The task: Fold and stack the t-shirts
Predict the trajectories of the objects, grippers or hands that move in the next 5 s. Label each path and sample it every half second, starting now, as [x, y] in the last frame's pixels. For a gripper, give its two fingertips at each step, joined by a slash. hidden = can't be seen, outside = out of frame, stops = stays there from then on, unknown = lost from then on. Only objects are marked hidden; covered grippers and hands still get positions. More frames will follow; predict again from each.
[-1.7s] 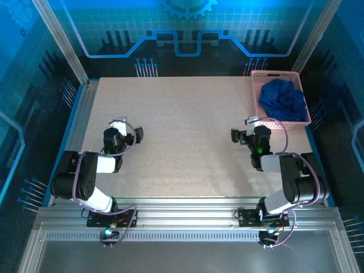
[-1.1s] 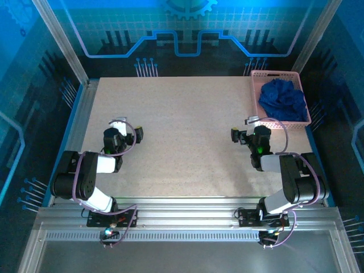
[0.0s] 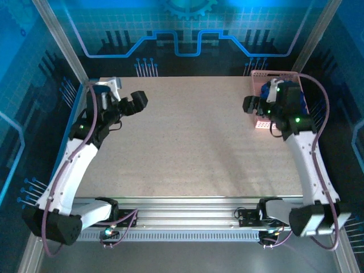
blue t-shirt: [283, 101] [283, 101] [283, 101] [279, 97] [266, 73] [229, 67] [177, 115] [190, 128] [190, 128] [190, 127] [199, 125]
robot's left gripper: [125, 101]/[144, 95] [155, 113]/[174, 111] [157, 118]/[175, 116] [148, 115]/[166, 112] [145, 108]/[164, 104] [136, 91]/[154, 87] [117, 96]/[137, 93] [163, 151]/[180, 152] [165, 166]/[180, 164] [169, 164]/[169, 164] [165, 134]/[165, 134]
robot's right gripper: [248, 102]/[270, 105] [266, 94]/[282, 102] [265, 90]/[276, 99] [271, 89]/[272, 90] [278, 35]/[279, 36] outside [195, 77]/[196, 78] [212, 98]/[222, 106] [211, 133]/[224, 138] [209, 131]/[211, 131] [222, 110]/[223, 111]

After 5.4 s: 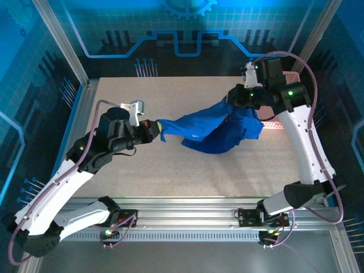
blue t-shirt: [216, 126] [202, 132] [189, 139] [183, 141] [183, 141] [184, 140] [184, 140] [184, 140] [185, 140] [187, 141] [188, 143]
robot's left gripper: [160, 126]/[160, 126] [133, 141]/[133, 141] [122, 149]/[130, 139] [127, 168]/[138, 158] [133, 172]/[142, 165] [140, 163]/[140, 163] [139, 143]/[140, 143] [135, 153]/[143, 146] [133, 167]/[142, 158] stops
robot's right gripper: [228, 99]/[230, 100] [194, 113]/[198, 114] [193, 117]/[205, 118] [205, 160]/[219, 162] [206, 158]/[218, 161] [219, 150]/[231, 155] [222, 140]/[232, 147] [219, 136]/[226, 141] [219, 137]/[220, 138] [229, 135]/[230, 135] [231, 141]/[231, 141]

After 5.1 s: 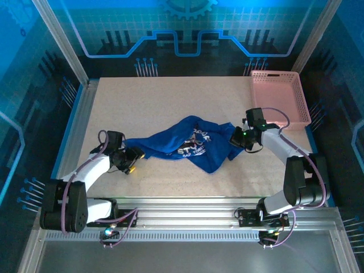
blue t-shirt: [189, 143] [189, 143] [190, 143] [190, 143] [190, 143] [192, 144] [189, 138] [184, 120] [184, 114] [185, 111] [178, 130]
robot's left gripper: [135, 166]/[142, 156] [137, 162]/[144, 152] [138, 151]/[145, 143] [140, 154]/[146, 148] [139, 153]/[145, 149] [140, 150]/[140, 150] [132, 115]/[132, 115] [110, 76]/[111, 76] [97, 49]/[97, 49] [99, 58]/[99, 58] [114, 93]/[115, 93]
robot's right gripper: [231, 142]/[232, 142] [231, 142]/[232, 142] [231, 142]/[232, 142] [232, 142]/[232, 142] [232, 143]/[232, 143] [234, 143]/[234, 143] [237, 129]/[237, 129] [246, 109]/[247, 110] [262, 92]/[262, 92] [259, 71]/[259, 71] [204, 78]/[217, 79]

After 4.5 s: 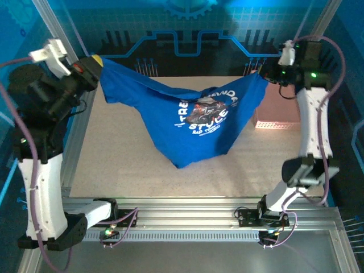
blue t-shirt: [185, 111] [178, 130] [175, 134] [173, 134] [173, 133] [178, 138] [183, 142] stops
robot's left gripper: [98, 57]/[99, 57] [114, 92]/[115, 92] [114, 103]/[114, 103] [112, 108]/[112, 108] [113, 112]/[113, 111] [118, 117]/[118, 117] [119, 125]/[120, 125] [120, 137]/[120, 137] [122, 142]/[123, 142] [123, 146]/[123, 146] [123, 147]/[123, 147]
robot's right gripper: [259, 71]/[260, 71] [206, 77]/[218, 78] [197, 163]/[209, 162] [202, 164]/[210, 163] [217, 143]/[217, 143] [228, 117]/[228, 117] [228, 127]/[228, 126] [199, 122]/[209, 119] [225, 156]/[234, 159] [221, 154]/[228, 157] [223, 153]/[229, 154]

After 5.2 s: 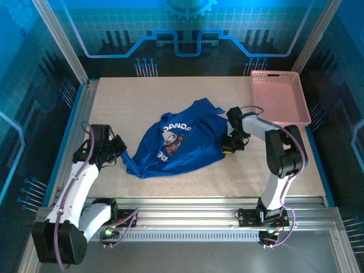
blue t-shirt: [181, 142] [185, 126] [179, 104] [180, 122] [182, 140] [177, 138] [174, 135] [174, 135] [174, 135] [176, 129] [179, 121]
robot's left gripper: [123, 146]/[123, 146] [116, 111]/[116, 111] [89, 57]/[90, 57] [29, 39]/[29, 39] [80, 24]/[80, 24] [134, 51]/[140, 48] [113, 67]/[129, 56] [95, 136]/[111, 121] [120, 159]/[130, 150] [133, 140]/[138, 136] [132, 126]/[146, 115]
robot's right gripper: [225, 152]/[225, 152] [227, 110]/[228, 110] [252, 74]/[252, 74] [287, 77]/[287, 77] [265, 80]/[266, 80] [234, 80]/[240, 83] [234, 88]/[253, 93] [231, 138]/[247, 143] [223, 146]/[233, 151] [230, 140]/[236, 143] [232, 128]/[242, 135]

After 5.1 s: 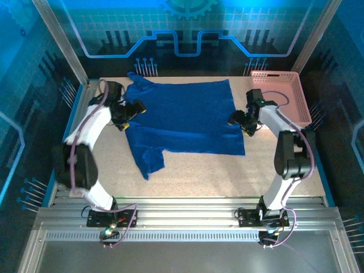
blue t-shirt: [179, 119] [179, 119] [179, 119] [179, 119] [179, 120] [179, 121] [179, 122] [181, 123] [185, 125] [187, 124] [187, 120]
robot's left gripper: [129, 124]/[143, 112] [137, 172]/[144, 166] [142, 180]/[147, 175] [144, 179]/[148, 175] [144, 173]/[144, 173] [141, 166]/[141, 166] [136, 167]/[136, 166] [130, 170]/[130, 169] [124, 166]/[124, 166] [124, 149]/[124, 149] [124, 128]/[124, 128]
robot's right gripper: [231, 124]/[243, 132] [233, 136]/[245, 144] [232, 137]/[244, 146] [232, 138]/[245, 146] [236, 143]/[248, 151] [238, 149]/[249, 156] [243, 155]/[247, 157] [254, 149]/[255, 149] [261, 157]/[261, 157] [262, 143]/[262, 143] [257, 131]/[257, 131]

